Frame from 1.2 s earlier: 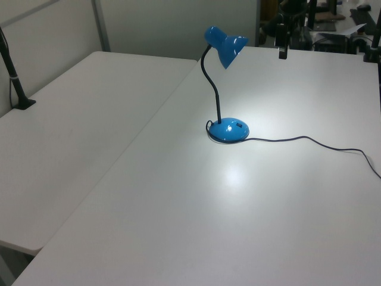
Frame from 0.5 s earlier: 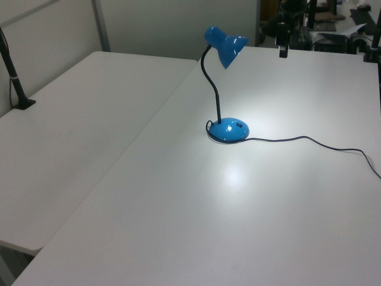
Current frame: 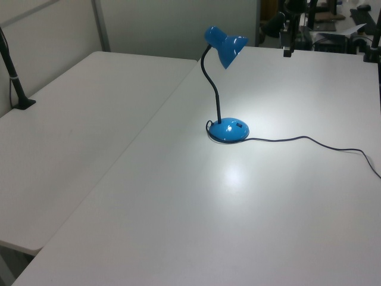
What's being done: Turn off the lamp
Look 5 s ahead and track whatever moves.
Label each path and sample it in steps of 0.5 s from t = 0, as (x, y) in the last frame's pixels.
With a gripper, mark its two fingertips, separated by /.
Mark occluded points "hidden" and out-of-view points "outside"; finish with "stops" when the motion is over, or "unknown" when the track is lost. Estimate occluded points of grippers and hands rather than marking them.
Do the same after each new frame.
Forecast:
gripper: (290, 52)/(287, 56) (287, 61)/(287, 62) (283, 94)/(283, 95) (267, 116)/(266, 116) (254, 126)/(254, 126) (247, 124)/(246, 124) (244, 124)/(244, 124) (242, 125)/(242, 125) (243, 127)/(243, 127) (264, 118)/(264, 119) (282, 85)/(279, 90)

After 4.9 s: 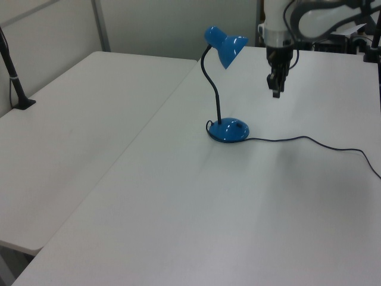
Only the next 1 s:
gripper: (280, 92)/(276, 98) (286, 57)/(279, 67) (290, 44)/(279, 59)

